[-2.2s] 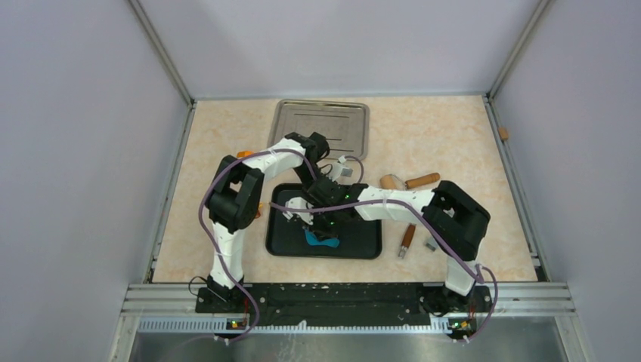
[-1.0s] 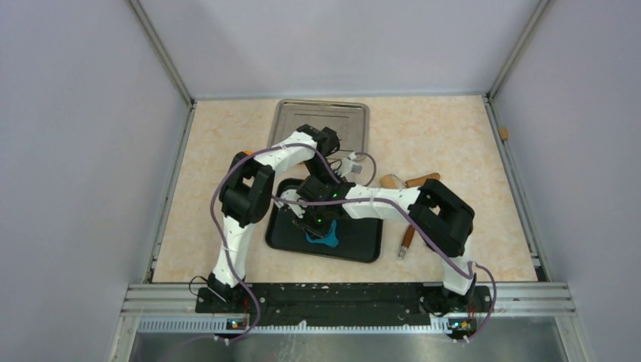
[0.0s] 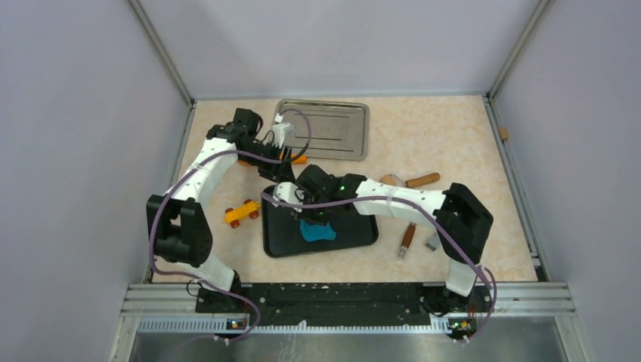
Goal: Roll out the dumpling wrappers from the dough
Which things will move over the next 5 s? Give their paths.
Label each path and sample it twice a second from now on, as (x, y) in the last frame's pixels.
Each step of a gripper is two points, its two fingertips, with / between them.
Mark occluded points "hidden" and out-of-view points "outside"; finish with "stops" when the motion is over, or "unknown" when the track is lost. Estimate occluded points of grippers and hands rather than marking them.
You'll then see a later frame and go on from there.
robot's left gripper: (289, 182)/(296, 185) (273, 176)/(282, 180) (272, 185)/(282, 190) (272, 193)/(282, 198) (285, 210)/(295, 216) (300, 202)/(311, 209) (314, 201)/(321, 207) (316, 207)/(320, 210) (316, 207)/(316, 207) (317, 206)/(317, 206) (317, 214)/(317, 214)
robot's right gripper: (309, 221)/(309, 221) (360, 192)/(360, 192) (427, 199)/(427, 198) (440, 204)/(447, 199) (430, 178)/(440, 169) (405, 188)/(413, 180) (405, 194)/(414, 187) (406, 194)/(415, 187) (406, 194)/(415, 187) (406, 194)/(415, 187) (394, 192)/(402, 186)

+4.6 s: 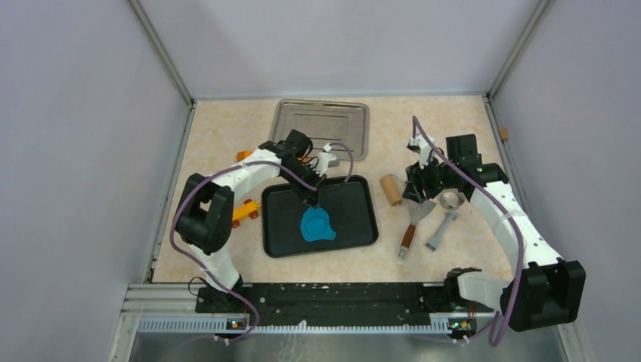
blue dough sheet: (317, 224) (317, 227) (304, 215) (290, 204) (281, 200) (281, 205) (281, 211) stops
robot's left gripper: (317, 207)/(317, 207) (317, 218)/(317, 218) (293, 200)/(293, 200) (283, 185)/(283, 185) (269, 189)/(280, 193) (272, 199)/(284, 204) (266, 203)/(281, 212) (278, 186)/(292, 194) (293, 180)/(308, 200) (275, 182)/(293, 197) (262, 175)/(282, 185)
robot's right gripper: (404, 194)/(413, 187) (392, 191)/(400, 186) (392, 190)/(400, 185) (392, 190)/(400, 184) (393, 189)/(401, 183) (393, 189)/(401, 183) (392, 189)/(401, 183) (395, 189)/(403, 184) (411, 186)/(422, 179) (404, 213)/(419, 215) (405, 232)/(417, 236)

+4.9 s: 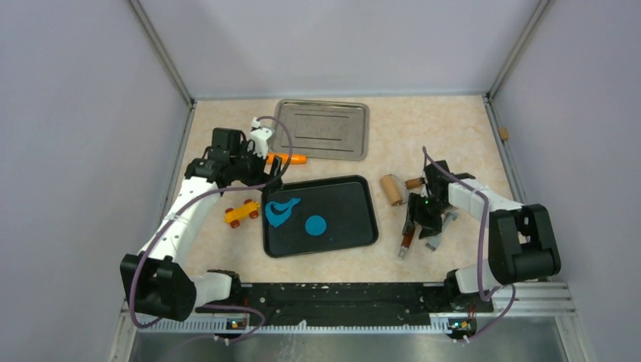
metal scraper with wooden handle: (413, 224) (418, 212) (414, 199) (396, 194) (391, 197) (399, 206) (407, 216) (409, 212) (408, 201) (404, 193) (393, 195)
robot's left gripper: (262, 175)/(282, 185) (269, 175)/(287, 184) (299, 172)/(313, 184) (334, 166)/(344, 165) (355, 185)/(362, 177) (344, 193)/(355, 189) (333, 199)/(346, 198) (327, 196)/(340, 198) (325, 193)/(337, 198) (344, 180)/(346, 209) (363, 179)/(356, 205)
robot's right gripper: (405, 232)/(419, 236) (413, 234)/(419, 236) (413, 203)/(418, 204) (394, 201)/(397, 197) (392, 193)/(395, 188) (397, 205)/(397, 204) (407, 214)/(414, 201) (417, 231)/(422, 218) (423, 226)/(425, 222) (411, 203)/(414, 199) (396, 205)/(398, 202)

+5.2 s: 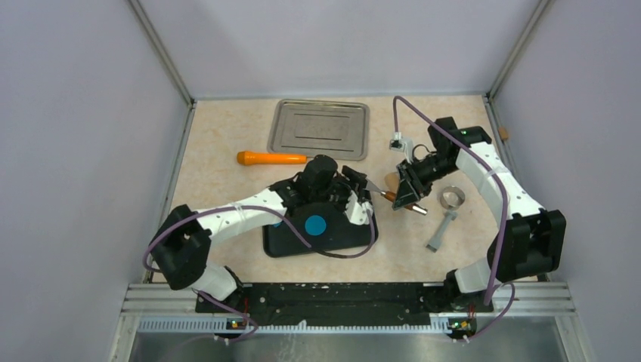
metal scraper with wooden handle: (390, 196) (384, 195) (345, 211) (327, 216) (310, 221) (309, 221) (309, 221) (322, 187) (342, 159) (346, 153) (357, 160)
robot's left gripper: (366, 177)/(360, 196) (366, 177)/(363, 188) (352, 192)/(353, 197) (359, 191)/(359, 191) (317, 184)/(324, 197) (287, 214)/(292, 230) (292, 224)/(293, 226) (307, 195)/(309, 198) (339, 168)/(341, 167) (346, 160)/(347, 158) (345, 165)/(349, 163)
robot's right gripper: (395, 207)/(397, 204) (393, 193)/(401, 186) (390, 172)/(398, 169) (390, 192)/(398, 192) (391, 193)/(401, 192) (391, 192)/(402, 191) (392, 194)/(403, 192) (394, 192)/(406, 191) (374, 150)/(386, 154) (348, 138)/(364, 141) (340, 146)/(343, 146)

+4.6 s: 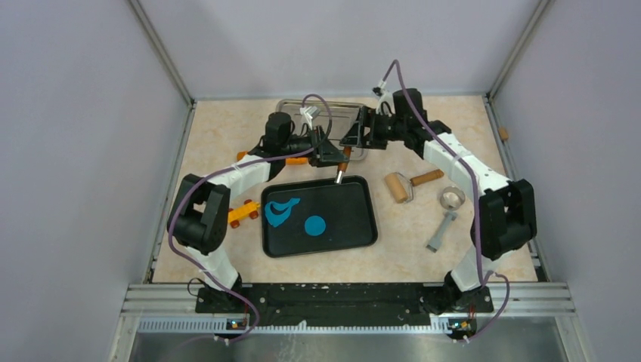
metal scraper with wooden handle: (348, 151) (360, 163) (371, 172) hidden (350, 183) (353, 184) (357, 177) (362, 173) (365, 171) (376, 176) (380, 185)
robot's left gripper: (347, 160)/(348, 158) (336, 164)/(342, 165) (311, 139)/(319, 168) (343, 172)/(343, 172) (333, 188)/(333, 188) (339, 188)/(339, 188) (340, 182)/(340, 182) (346, 178)/(346, 178) (348, 177)/(348, 177) (334, 167)/(334, 189) (280, 175)/(302, 193)
robot's right gripper: (341, 142)/(356, 144) (345, 150)/(347, 149) (357, 170)/(358, 166) (355, 173)/(355, 168) (383, 150)/(397, 142) (381, 162)/(389, 169) (388, 158)/(393, 170) (382, 159)/(383, 165) (381, 159)/(381, 165) (392, 159)/(392, 163) (398, 179)/(400, 181)

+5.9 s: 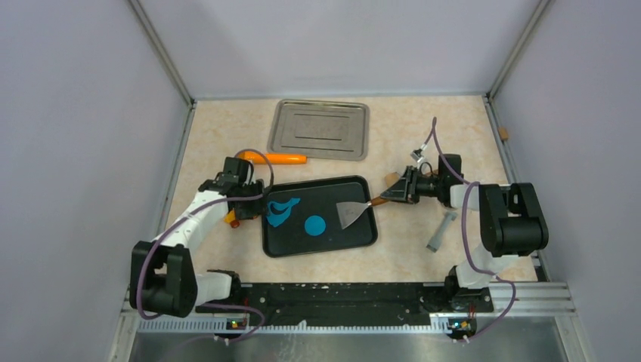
metal scraper with wooden handle: (369, 205) (367, 209) (363, 211) (360, 212) (357, 213) (357, 212) (357, 211) (357, 211) (356, 210) (353, 212) (351, 212)
robot's left gripper: (254, 216)/(268, 213) (263, 225)/(266, 224) (265, 224)/(265, 224) (266, 224)/(266, 224) (266, 224)/(266, 224) (266, 224)/(266, 224) (266, 224)/(266, 224) stops
robot's right gripper: (382, 195)/(384, 197) (380, 201)/(382, 203) (377, 204)/(380, 206) (375, 205)/(377, 207) (370, 205)/(372, 206) (369, 202)/(371, 203) (369, 203)/(371, 204) (369, 203)/(370, 204) (368, 203)/(370, 205) (366, 206)/(369, 208) (363, 206)/(365, 207)

